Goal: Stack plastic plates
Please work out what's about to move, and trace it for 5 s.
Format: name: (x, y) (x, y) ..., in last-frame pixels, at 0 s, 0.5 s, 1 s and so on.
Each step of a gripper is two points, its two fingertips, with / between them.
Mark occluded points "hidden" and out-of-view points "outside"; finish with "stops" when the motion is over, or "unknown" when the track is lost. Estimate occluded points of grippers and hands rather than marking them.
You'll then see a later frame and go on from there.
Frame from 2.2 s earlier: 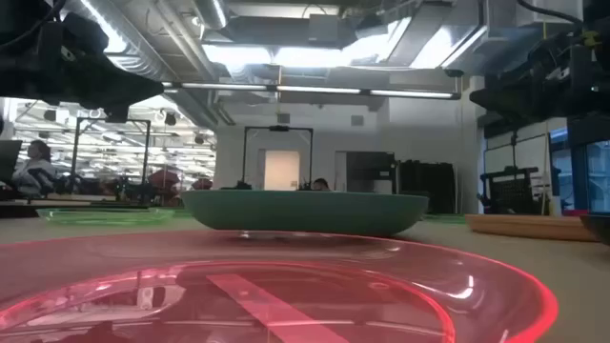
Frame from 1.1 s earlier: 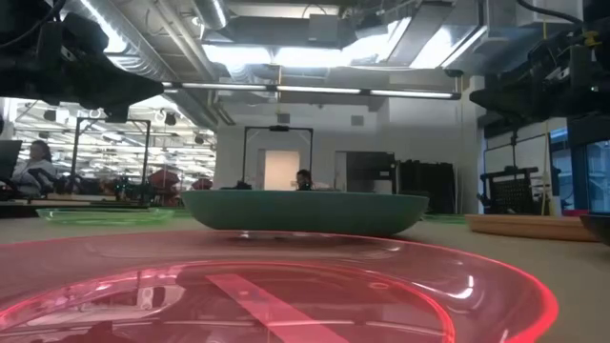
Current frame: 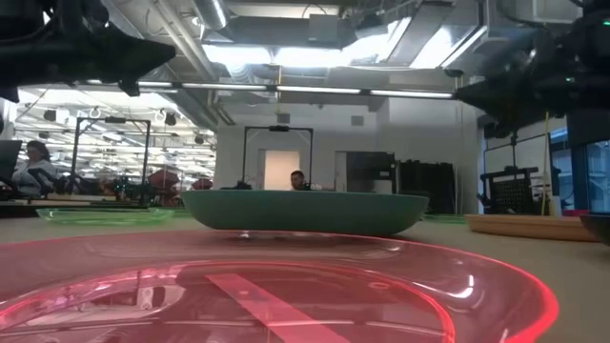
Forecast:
teal green plate: (305, 212) (305, 212) (305, 212) (306, 212) (315, 206) (337, 190) (330, 189) (324, 189) (319, 192) (319, 204) (319, 204)
robot's left gripper: (176, 50)/(176, 50) (186, 60)/(186, 60) (186, 60)/(186, 60) (186, 60)/(186, 60) (187, 58)/(186, 58) (186, 52)/(186, 52) stops
robot's right gripper: (455, 92)/(455, 92) (395, 108)/(395, 108) (371, 165)/(373, 170) (376, 188)/(383, 199) (375, 210)/(379, 215) (368, 206)/(368, 206) (336, 158)/(336, 158) (345, 139)/(345, 139) (358, 183)/(358, 183) (356, 186)/(363, 189) (388, 133)/(394, 136)

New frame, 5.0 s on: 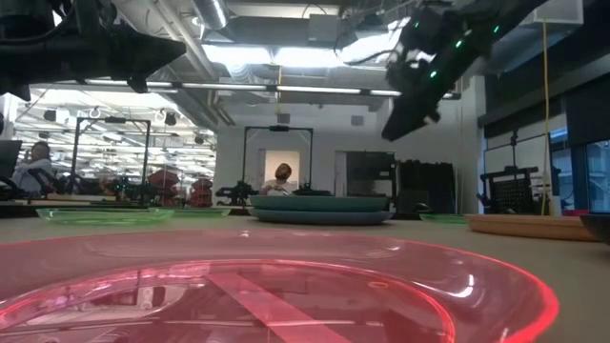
black plate: (599, 229) (599, 229) (599, 229) (596, 229) (593, 230) (588, 230) (474, 202) (360, 140) (328, 163) (323, 183) (321, 191)
robot's left gripper: (185, 48)/(185, 48) (207, 50)/(206, 50) (227, 69)/(227, 69) (228, 69)/(228, 69) (228, 69)/(228, 68) (228, 69)/(228, 69) (229, 68)/(229, 68) (229, 67)/(229, 66) (230, 58)/(229, 58) stops
robot's right gripper: (388, 133)/(394, 136) (417, 137)/(419, 137) (478, 130)/(470, 136) outside/(578, 164) outside/(595, 220) (607, 228)/(604, 228) (452, 161)/(452, 161) (372, 113)/(372, 113) (360, 146)/(360, 147) (358, 166)/(359, 167) (374, 149)/(380, 150)

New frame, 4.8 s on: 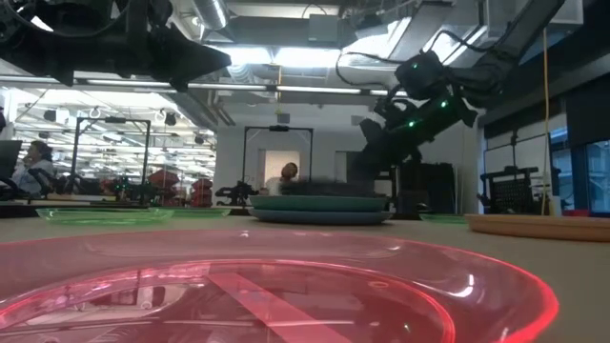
orange plate: (539, 227) (539, 227) (539, 227) (538, 227) (538, 227) (538, 227) (527, 224) (473, 208) (376, 100) (343, 159) (329, 190)
robot's right gripper: (356, 161)/(364, 163) (441, 158)/(440, 159) (521, 194)/(514, 195) (535, 216)/(528, 216) (515, 195)/(508, 198) (533, 216)/(524, 217) (533, 229)/(527, 229) (495, 195)/(494, 195) (387, 90)/(387, 90) (344, 154)/(344, 154) (330, 191)/(330, 191)

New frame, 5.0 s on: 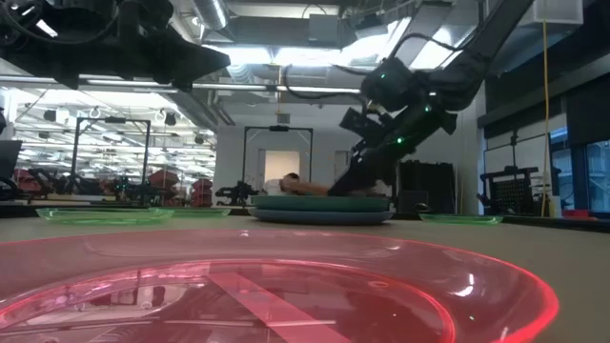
translucent pink plate: (267, 292) (267, 292) (267, 292) (267, 292) (271, 292) (292, 229) (394, 255) (359, 192) (330, 150) (337, 175) (333, 187)
robot's left gripper: (229, 59)/(229, 59) (228, 59)/(228, 59) (234, 58)/(234, 58) (232, 71)/(231, 71) (220, 55)/(220, 55) (221, 59)/(220, 58) (221, 58)/(221, 58) (219, 62)/(219, 62) (227, 63)/(227, 63) (242, 83)/(235, 73) (252, 96)/(246, 84)
robot's right gripper: (330, 191)/(330, 191) (327, 158)/(326, 158) (341, 142)/(330, 152) (324, 202)/(320, 218) (322, 222)/(324, 242) (325, 259)/(324, 261) (355, 190)/(355, 190) (361, 157)/(361, 157) (350, 128)/(351, 128) (358, 161)/(358, 161) (351, 172)/(351, 172)

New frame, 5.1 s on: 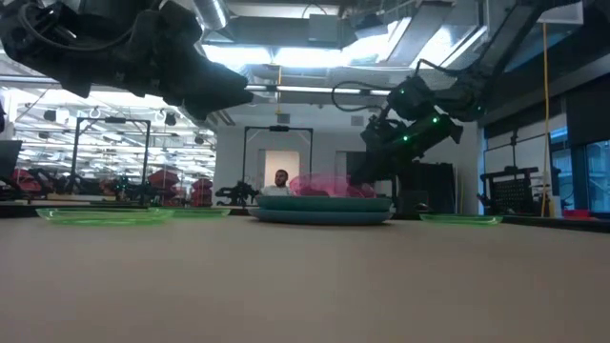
translucent green plate: (460, 219) (460, 219) (460, 219) (460, 219) (460, 219) (460, 219) (460, 219) (460, 219) (453, 214) (389, 185) (352, 186)
robot's left gripper: (252, 96)/(246, 84) (251, 97)/(245, 85) (256, 98)/(256, 92) (262, 117)/(261, 116) (230, 91)/(228, 84) (229, 90)/(224, 84) (229, 90)/(224, 83) (229, 89)/(225, 80) stops
robot's right gripper: (352, 178)/(352, 178) (351, 169)/(358, 172) (377, 134)/(381, 133) (413, 169)/(415, 167) (429, 192)/(429, 189) (436, 198)/(436, 193) (448, 212)/(450, 206) (450, 222)/(450, 217) (447, 215)/(447, 215) (379, 165)/(379, 165) (340, 171)/(340, 171)

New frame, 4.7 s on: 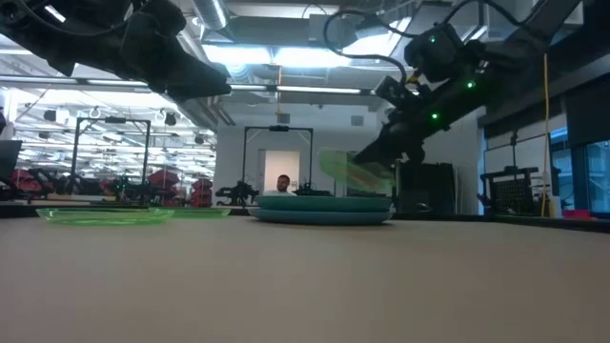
translucent green plate: (357, 171) (349, 195) hidden hidden hidden hidden hidden hidden hidden hidden hidden
translucent green plate: (192, 212) (192, 212) (192, 212) (192, 212) (190, 212) (189, 212) (221, 179) (300, 152) (326, 176) hidden hidden
robot's left gripper: (229, 88)/(225, 80) (229, 87)/(224, 79) (215, 124)/(219, 123) (205, 187)/(209, 190) (198, 211)/(201, 217) (197, 215)/(197, 216) (221, 174)/(221, 174) (302, 128)/(302, 128) (317, 160)/(317, 161) (298, 158)/(299, 161) (187, 174)/(186, 174)
robot's right gripper: (355, 157)/(355, 157) (338, 179)/(339, 178) (342, 138)/(338, 139) (371, 155)/(358, 154) (383, 177)/(369, 174) (375, 171)/(364, 169) (393, 198)/(383, 196) (421, 228)/(412, 223) stops

